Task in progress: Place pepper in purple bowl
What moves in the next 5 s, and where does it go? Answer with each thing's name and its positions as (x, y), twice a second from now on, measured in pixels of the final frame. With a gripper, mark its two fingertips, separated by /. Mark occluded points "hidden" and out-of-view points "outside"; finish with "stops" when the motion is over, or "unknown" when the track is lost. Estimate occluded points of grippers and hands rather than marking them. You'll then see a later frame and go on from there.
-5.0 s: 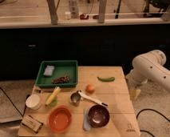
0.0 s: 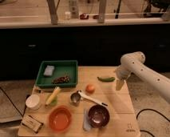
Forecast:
robot's right gripper: (118, 90)/(115, 74) (117, 89)/(115, 74) (117, 89)/(115, 74) (116, 89)/(114, 75) (115, 90)/(114, 76) (114, 90)/(113, 76) (114, 91)/(112, 77) (113, 91)/(111, 78) (113, 92)/(111, 78) (113, 92)/(110, 79) (112, 92)/(110, 80)

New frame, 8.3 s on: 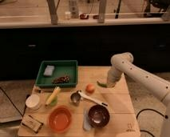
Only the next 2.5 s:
robot's right gripper: (109, 88)/(108, 86) (108, 90)/(105, 85) (110, 92)/(105, 80) (110, 93)/(104, 78) (110, 93)/(104, 79) (110, 94)/(105, 81)

